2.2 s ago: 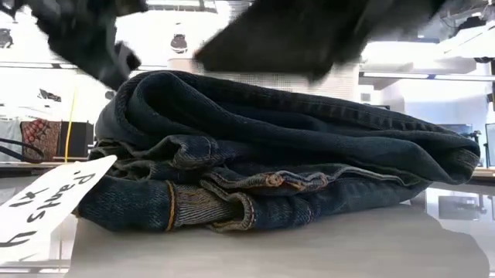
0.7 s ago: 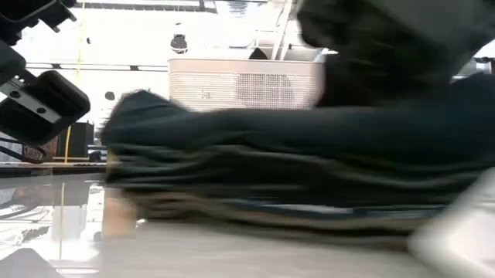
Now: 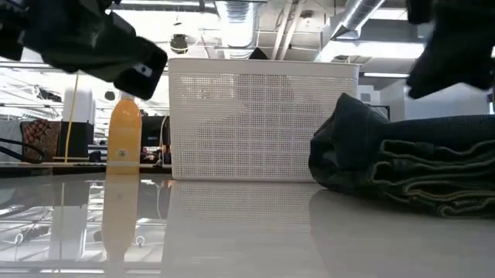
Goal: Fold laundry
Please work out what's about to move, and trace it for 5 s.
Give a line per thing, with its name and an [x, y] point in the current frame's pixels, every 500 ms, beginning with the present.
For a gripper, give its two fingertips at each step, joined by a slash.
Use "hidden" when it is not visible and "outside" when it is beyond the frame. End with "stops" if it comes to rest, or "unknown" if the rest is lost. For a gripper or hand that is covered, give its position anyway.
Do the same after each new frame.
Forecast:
folded blue jeans: [456, 164] [449, 158] [449, 148] [449, 148] [449, 148] [451, 148] [451, 149] [444, 150] stops
white mesh laundry basket: [263, 120] [263, 120] [263, 120] [263, 120] [271, 120] [277, 120] [282, 120] [285, 120] [284, 118] [283, 112] [281, 105]
black garment: [265, 116] [265, 116] [265, 116] [265, 116] [270, 116] [274, 116] [278, 116] [282, 115] [282, 114] [281, 108] [280, 102]
robot's left gripper: [141, 46]/[141, 46] [109, 56]/[109, 56] [118, 60]/[118, 60] [202, 82]/[202, 82] [252, 105]/[252, 105] [274, 134]/[274, 134] [253, 142]/[253, 142] outside [240, 46]/[239, 46] [242, 94]/[240, 95] [250, 67]/[250, 67]
robot's right gripper: [413, 100]/[414, 111] [475, 229]/[469, 226] outside [428, 96]/[424, 109] [472, 106]/[462, 120] outside outside outside outside outside outside/[490, 176]

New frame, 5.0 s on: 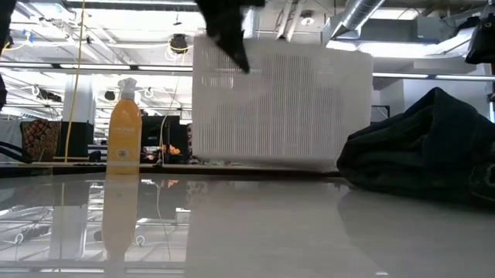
folded blue jeans: [442, 150] [442, 150] [442, 150] [438, 161] [404, 162] [395, 162] [394, 162] [405, 162] [410, 162] stops
white mesh laundry basket: [281, 105] [264, 114] [259, 128] [253, 131] [251, 129] stops
black garment: [280, 102] [267, 112] [262, 123] [255, 125] [252, 123] stops
robot's left gripper: [250, 67]/[250, 67] [243, 68]/[243, 68] [229, 112]/[229, 112] [214, 121]/[214, 123] [216, 111]/[218, 115] [219, 110]/[222, 113] [216, 108]/[217, 113] [220, 105]/[221, 110] [233, 79]/[235, 82] [238, 71]/[240, 73] [248, 84]/[251, 85]
robot's right gripper: outside/[490, 176] [489, 176]/[483, 175] [489, 176]/[483, 175] [421, 180]/[420, 175] [373, 183]/[368, 176] [360, 155]/[355, 150] [417, 148]/[408, 146] [476, 199]/[470, 191] [462, 162]/[457, 157] [429, 123]/[420, 123] [413, 107]/[407, 108]

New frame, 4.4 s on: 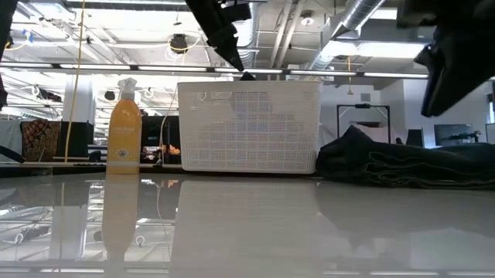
black garment: [251, 120] [251, 119] [251, 119] [251, 110] [230, 84] [197, 96] [175, 122] [176, 133] [170, 137] [170, 137] [159, 122]
robot's left gripper: [240, 69]/[242, 71] [246, 81]/[249, 81] [251, 77]/[251, 77] [255, 41]/[255, 41] outside outside [62, 33]/[62, 33] [96, 89]/[83, 75] [175, 95]/[177, 97] [158, 107]/[167, 109] [174, 118]/[175, 119]
robot's right gripper: [434, 133]/[426, 132] [413, 107]/[407, 108] [409, 103]/[403, 104] [409, 103]/[403, 104] [399, 109]/[395, 107] [357, 102]/[357, 103] [308, 82]/[313, 85] [306, 89]/[311, 93] [303, 132]/[309, 130] [299, 141]/[304, 138] [299, 141]/[304, 138]

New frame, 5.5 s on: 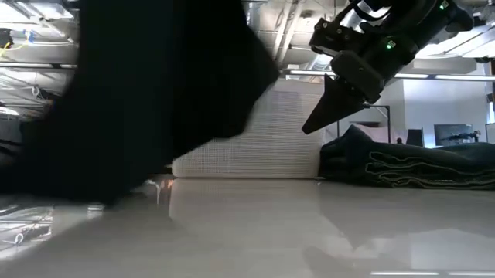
white mesh laundry basket: [244, 127] [216, 119] [205, 117] [205, 117] [220, 116] [227, 118] [231, 121] [235, 124] [248, 130] [252, 131] [252, 130]
black garment: [139, 97] [99, 92] [97, 108] [97, 108] [87, 105] [71, 122] [53, 144] [35, 166] stops
robot's right gripper: [301, 143]/[305, 140] [264, 108]/[270, 109] [272, 82]/[275, 82] [292, 76]/[289, 71] [296, 101]/[294, 100] [301, 72]/[301, 71] [303, 84]/[303, 84] [289, 87]/[289, 87] [295, 104]/[295, 104] [297, 106]/[297, 106] [303, 108]/[302, 105]

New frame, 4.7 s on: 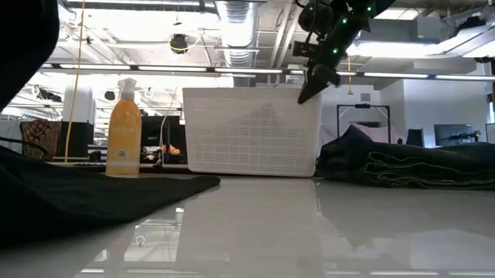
black garment: [32, 164] [33, 163] [34, 162] [38, 158] [47, 152] [49, 156] [99, 153] [181, 145] [231, 170] [252, 192] [255, 198]
robot's right gripper: [300, 109]/[300, 108] [302, 98]/[301, 94] [306, 56]/[303, 58] [271, 41]/[258, 54] [178, 119]/[184, 121] [146, 190]/[151, 190] [248, 119]/[247, 119] [456, 146]/[455, 147] outside outside outside

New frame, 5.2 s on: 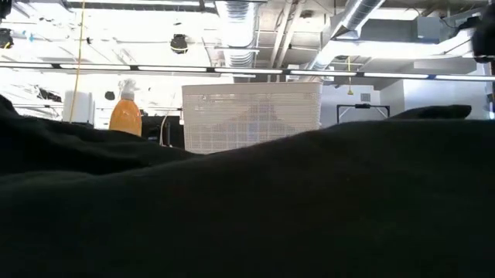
black garment: [255, 198] [255, 198] [255, 198] [255, 199] [255, 199] [255, 201] [255, 202] [255, 202] [255, 202] [252, 185] [247, 162]
robot's left gripper: outside outside outside outside outside [41, 16]/outside [115, 119]/[88, 123] [93, 165]/[60, 178] [81, 169]/[69, 175] [83, 104]/[83, 104] [89, 1]/[89, 1]
robot's right gripper: outside [398, 152]/[371, 159] [383, 189]/[359, 185] [380, 192]/[358, 187] [369, 208]/[368, 207] [364, 190]/[363, 189] [365, 188]/[363, 188] [361, 187]/[359, 187] [353, 178]/[351, 178] [363, 114]/[361, 114] [371, 112]/[367, 114]

